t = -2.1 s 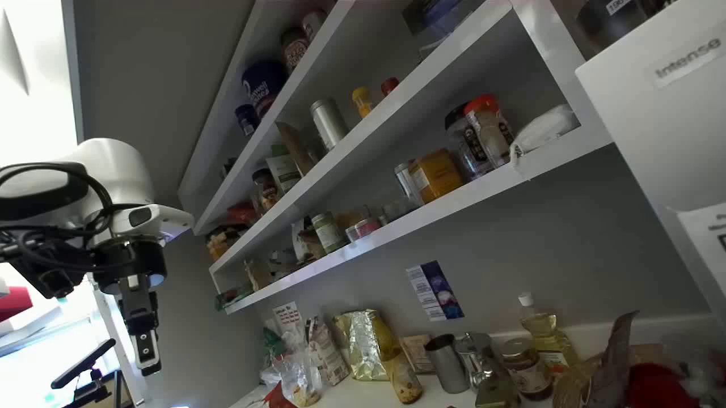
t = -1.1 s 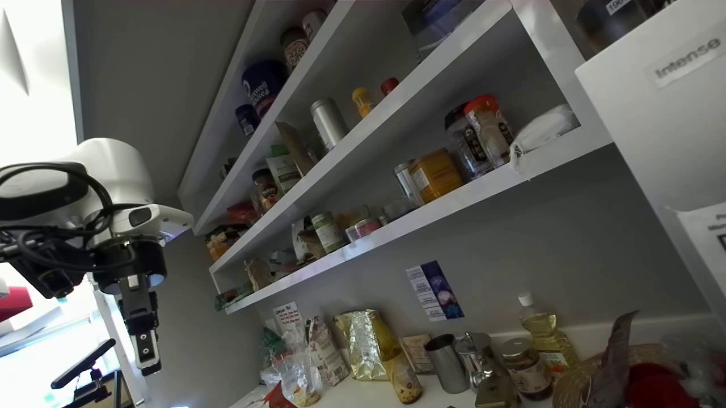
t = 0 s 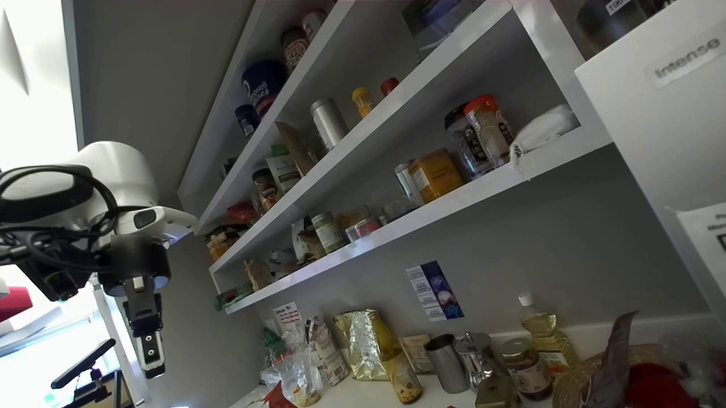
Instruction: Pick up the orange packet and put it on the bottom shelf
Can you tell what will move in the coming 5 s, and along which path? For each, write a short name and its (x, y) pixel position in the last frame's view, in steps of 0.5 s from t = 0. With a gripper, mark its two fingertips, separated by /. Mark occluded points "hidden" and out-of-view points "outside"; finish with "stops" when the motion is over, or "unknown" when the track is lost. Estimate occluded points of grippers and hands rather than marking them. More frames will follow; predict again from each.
gripper: (152, 367)/(156, 377) outside outside outside outside outside outside outside outside outside outside

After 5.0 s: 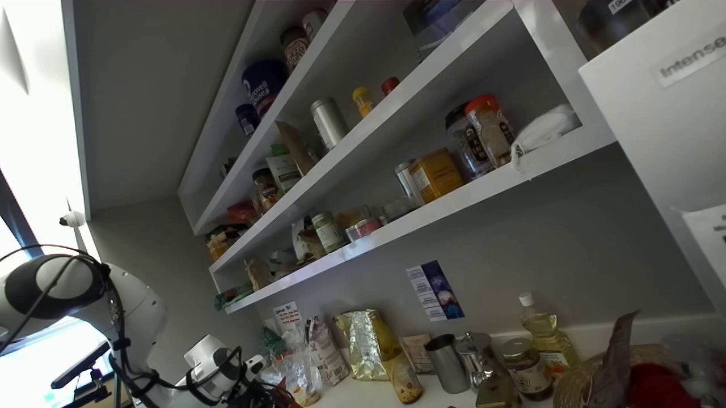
orange coffee packet: (280, 401) (280, 401) (278, 400) (276, 398) (276, 384) (278, 360) (281, 320) (288, 276) (306, 244) (333, 219) (356, 198)
gripper: outside outside outside outside outside (265, 380)/(265, 380) (267, 333)/(266, 333) (270, 288)/(271, 288) (286, 259)/(286, 259) (314, 233)/(314, 234) (337, 199)/(337, 199)

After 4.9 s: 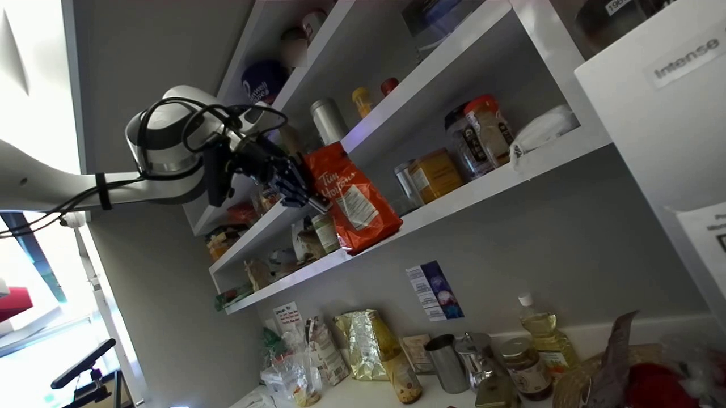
orange coffee packet: (352, 201) (369, 190) (386, 179) (399, 172) (400, 171) (400, 167) (409, 163) (417, 160) stops
gripper: (332, 207)/(331, 207) (358, 185)/(357, 185) (379, 179)/(379, 180) (381, 176)/(381, 177) (386, 170)/(385, 170) (381, 164)/(381, 164) (388, 159)/(388, 160) (402, 165)/(402, 165) stops

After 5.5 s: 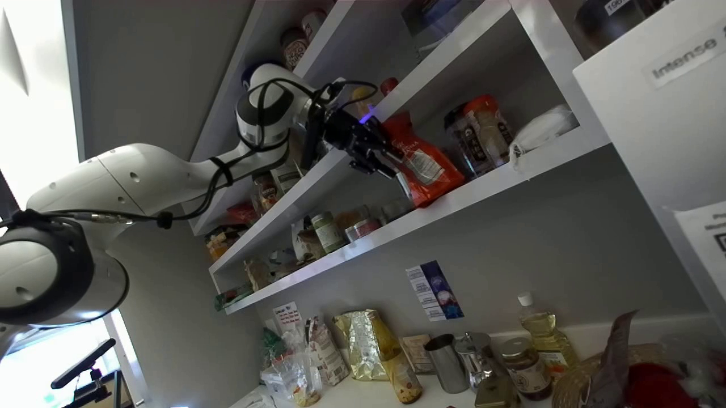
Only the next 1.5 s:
gripper: (406, 160)/(398, 175) (389, 143)/(377, 174) (348, 178)/(335, 204) (323, 238)/(311, 257)

